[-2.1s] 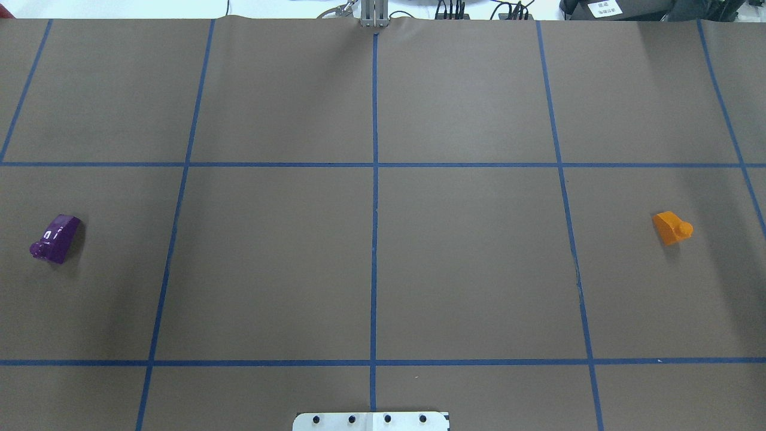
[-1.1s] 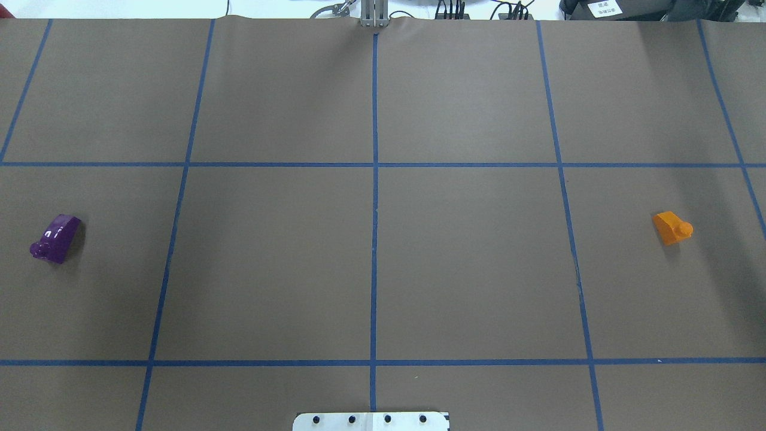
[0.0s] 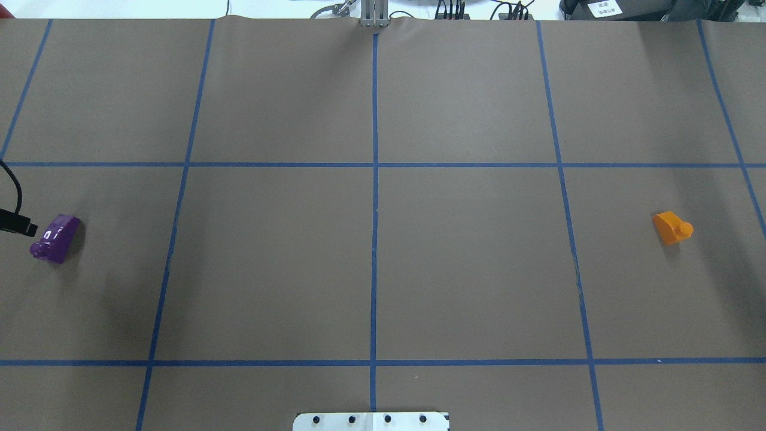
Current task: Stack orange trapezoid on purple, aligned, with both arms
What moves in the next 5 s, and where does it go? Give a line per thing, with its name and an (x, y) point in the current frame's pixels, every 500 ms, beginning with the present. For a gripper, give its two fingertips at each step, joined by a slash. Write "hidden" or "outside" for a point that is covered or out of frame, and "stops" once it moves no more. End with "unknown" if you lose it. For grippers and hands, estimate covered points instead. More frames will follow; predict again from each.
purple trapezoid block: (56, 238) (56, 238) (56, 238) (56, 238) (85, 226) (176, 178) (239, 177) (337, 171) (366, 173) (373, 181) (379, 187)
robot's left gripper: outside/(34, 231) (21, 240)/(65, 246) (34, 241)/(73, 246) (51, 244)/(67, 247) (75, 236)/(90, 239) (166, 185)/(180, 189) (263, 181)/(277, 188) (342, 173)/(356, 181) (359, 178)/(373, 186) (365, 181)/(378, 190) (365, 178)/(393, 197)

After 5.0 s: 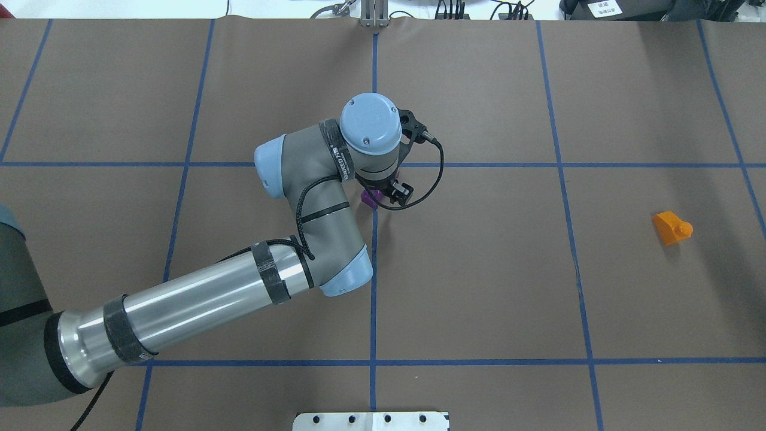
orange trapezoid block: (673, 227) (673, 227) (673, 227) (673, 227) (673, 227) (673, 227) (673, 227) (672, 220) (671, 211) (599, 182) (422, 123)
robot's left gripper: (365, 178)/(393, 197) (358, 138)/(396, 160) (334, 104)/(378, 123) (328, 99)/(372, 119) (327, 98)/(371, 118) (326, 96)/(370, 116) (326, 96)/(370, 116) (326, 97)/(370, 116) (295, 91)/(339, 111) (201, 60)/(244, 84) (35, 59)/(79, 82)
robot's right gripper: outside outside (758, 162)/outside (696, 209)/(740, 208) (666, 220)/(708, 218) (654, 226)/(695, 224) (653, 231)/(692, 228) (665, 235)/(681, 234) (657, 209)/(672, 210) (550, 144)/(567, 149) (416, 126)/(432, 135)

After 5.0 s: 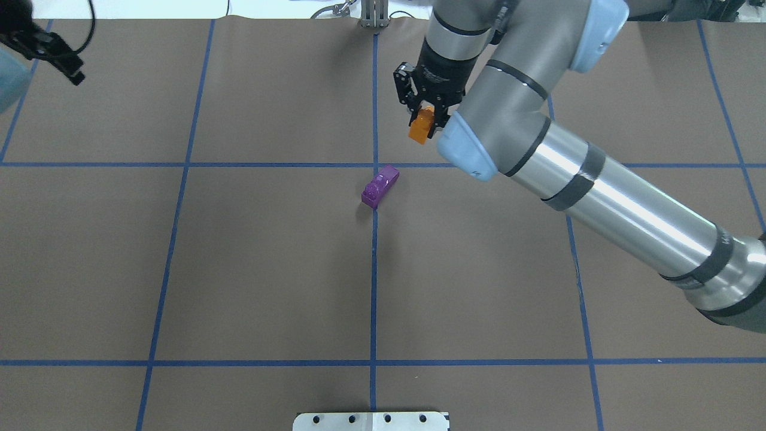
orange trapezoid block: (423, 123) (368, 141) (357, 158) (363, 165) (371, 172) (372, 178) (374, 176) (373, 180) stops
robot's left gripper: (38, 59)/(81, 82) outside outside stops
robot's right gripper: (418, 125)/(434, 135) (355, 144)/(366, 156) (352, 161)/(362, 172) (358, 164)/(368, 175) (368, 173)/(379, 184) (367, 178)/(378, 189) (369, 175)/(380, 186) (368, 179)/(379, 190) stops

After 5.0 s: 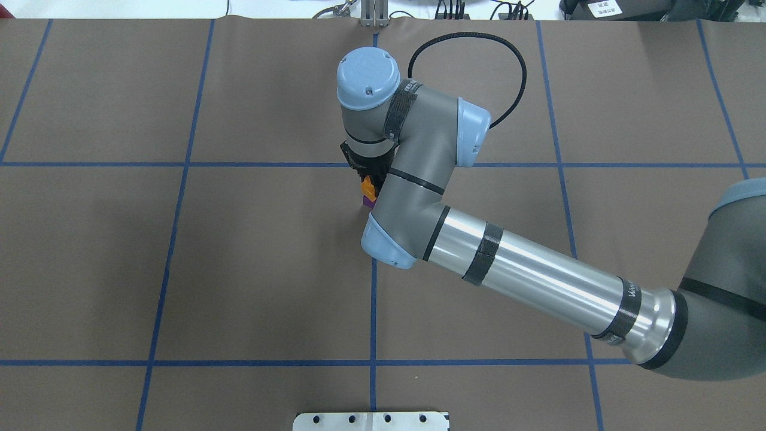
robot's right gripper: (369, 184)/(381, 194) (370, 185)/(382, 194) (370, 186)/(382, 196) (367, 186)/(379, 196) (363, 182)/(381, 196) (350, 160)/(384, 188) (388, 132)/(435, 157) (553, 118)/(608, 122) (743, 137)/outside outside outside

